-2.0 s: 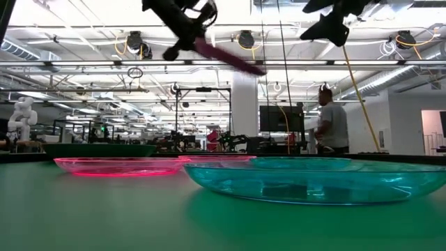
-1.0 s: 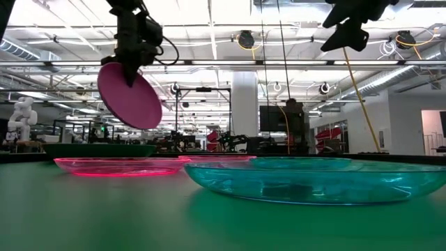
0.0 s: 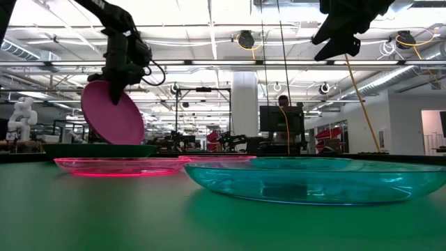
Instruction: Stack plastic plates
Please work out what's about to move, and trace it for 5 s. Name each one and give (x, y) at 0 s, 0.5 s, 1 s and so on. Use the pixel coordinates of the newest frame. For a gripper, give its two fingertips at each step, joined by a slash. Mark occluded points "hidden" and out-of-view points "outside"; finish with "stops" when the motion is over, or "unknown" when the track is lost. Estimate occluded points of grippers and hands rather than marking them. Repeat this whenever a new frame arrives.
opaque magenta plate: (112, 114) (110, 142) stops
robot's left gripper: (111, 105)/(114, 104) (105, 106)/(115, 105) (122, 104)/(133, 101) (170, 87)/(182, 78) (191, 54)/(206, 37) (209, 27)/(229, 3) (204, 23)/outside (203, 23)/outside (214, 25)/outside (188, 35)/(204, 12) (204, 32)/(213, 19)
robot's right gripper: (314, 44)/(316, 59) (314, 44)/(316, 59) (313, 44)/(317, 60) (332, 61)/(344, 76) (352, 73)/(365, 87) (350, 104)/(365, 120) (347, 119)/(362, 134) (343, 125)/(358, 138) (350, 132)/(362, 141) (355, 134)/(366, 141) (342, 142)/(354, 149)

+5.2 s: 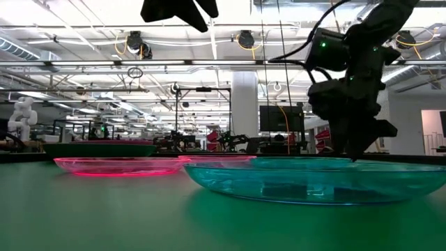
transparent teal plate: (300, 164) (300, 164) (295, 139) (284, 116) (272, 93) (266, 82) (263, 80) (263, 79) (255, 86) (239, 91) (187, 93)
robot's left gripper: (206, 31)/(215, 17) (186, 37)/(194, 25) (191, 45)/(199, 35) (196, 56)/(208, 46) (205, 64)/(222, 47) (208, 69)/(228, 51) (228, 75)/(249, 55) (234, 73)/(240, 68) (237, 71)/(237, 70) (219, 78)/(219, 78) (179, 80)/(179, 80)
robot's right gripper: (337, 153)/(350, 160) (338, 162)/(342, 164) (331, 137)/(332, 138) (328, 114)/(328, 114) (311, 96)/(311, 96) (305, 96)/(305, 96) (300, 93)/(300, 93) (300, 94)/(300, 94) (299, 94)/(302, 98) (300, 84)/(311, 101) (302, 81)/(312, 99)

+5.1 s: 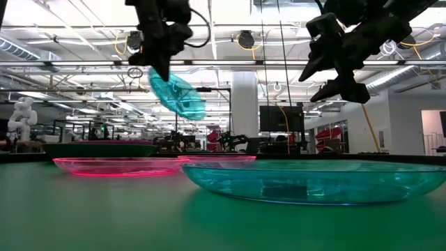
transparent teal plate: (177, 93) (149, 100) (122, 107) hidden hidden hidden hidden hidden hidden hidden hidden
transparent pink plate: (217, 161) (217, 161) (217, 161) (217, 161) (217, 161) (217, 161) (217, 161) (217, 161) (223, 138) (233, 99) (243, 60)
robot's left gripper: (167, 81)/(167, 81) (127, 88)/(127, 88) (118, 91)/(119, 91) (111, 103)/(112, 103) (105, 109)/(113, 110) (122, 102)/(133, 100) (140, 90)/(151, 86) (138, 81)/(152, 76) (137, 78)/(151, 74) (155, 60)/(168, 53) (194, 23)/(213, 4)
robot's right gripper: (302, 81)/(312, 99) (300, 86)/(311, 102) (299, 89)/(311, 104) (299, 90)/(311, 105) (299, 90)/(311, 105) (290, 104)/(304, 119) (264, 132)/(278, 145) (246, 155)/(260, 165) (255, 158)/(255, 159) (255, 106)/(255, 106) (275, 71)/(275, 71)

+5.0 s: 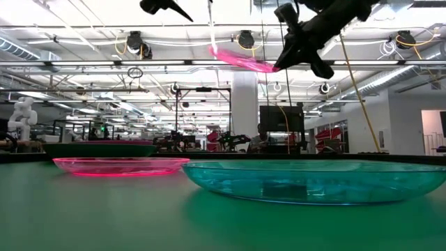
transparent pink plate: (243, 60) (243, 56) (244, 57) (245, 56) (240, 61) (210, 80) (166, 98) (138, 106) (122, 109) (113, 114) (105, 120)
robot's left gripper: (194, 23)/(213, 4) (206, 46)/(226, 30) (210, 46)/(223, 37) (216, 48)/(217, 47) (216, 50)/(216, 49) (190, 68)/(191, 68) (155, 84)/(155, 84) (127, 92)/(127, 92) (118, 93)/(118, 93) (119, 84)/(119, 84) (93, 104)/(93, 104)
robot's right gripper: (275, 71)/(275, 71) (275, 68)/(275, 68) (275, 67)/(275, 67) (275, 68)/(275, 68) (273, 65)/(280, 74) (280, 65)/(295, 83) (301, 70)/(315, 86) (310, 72)/(323, 87) (310, 74)/(323, 88) (306, 74)/(319, 88) (295, 68)/(308, 82)

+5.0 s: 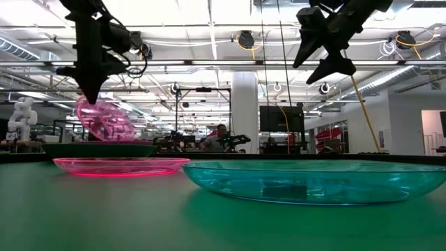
transparent teal plate: (315, 182) (315, 182) (315, 182) (315, 182) (315, 182) (315, 182) (315, 182) (305, 170) (281, 140) (260, 110) (258, 97)
robot's left gripper: (93, 104)/(93, 104) (101, 106)/(102, 106) (96, 106)/(103, 106) (119, 97)/(126, 95) (133, 76)/(141, 69) (145, 66)/(153, 58) (149, 64)/(157, 56) (147, 67)/(155, 59) (149, 67)/(158, 60) (149, 68)/(161, 58) (177, 57)/(197, 36)
robot's right gripper: (295, 68)/(308, 82) (296, 68)/(308, 83) (298, 67)/(310, 83) (310, 66)/(325, 83) (314, 72)/(329, 94) (304, 85)/(321, 114) (317, 123)/(331, 148) (334, 165)/(338, 174) (325, 158)/(326, 159) (292, 110)/(292, 110) (290, 98)/(290, 98)

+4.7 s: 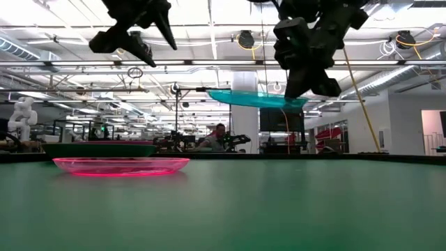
transparent teal plate: (257, 99) (259, 96) (257, 96) (257, 96) (258, 93) (261, 94) (224, 104) (177, 112) (112, 118) hidden hidden
robot's left gripper: (158, 67)/(177, 50) (179, 67)/(199, 47) (208, 87)/(227, 67) (220, 96)/(237, 79) (225, 91)/(229, 87) (225, 92)/(225, 92) (213, 96)/(214, 95) (143, 104)/(143, 104) (93, 102)/(93, 102) (84, 103)/(93, 103) (87, 102)/(98, 101)
robot's right gripper: (289, 101)/(289, 101) (290, 98)/(290, 98) (288, 99)/(288, 99) (288, 99)/(288, 99) (287, 100)/(287, 100) (287, 96)/(292, 101) (304, 102)/(319, 112) (306, 98)/(320, 108) stops

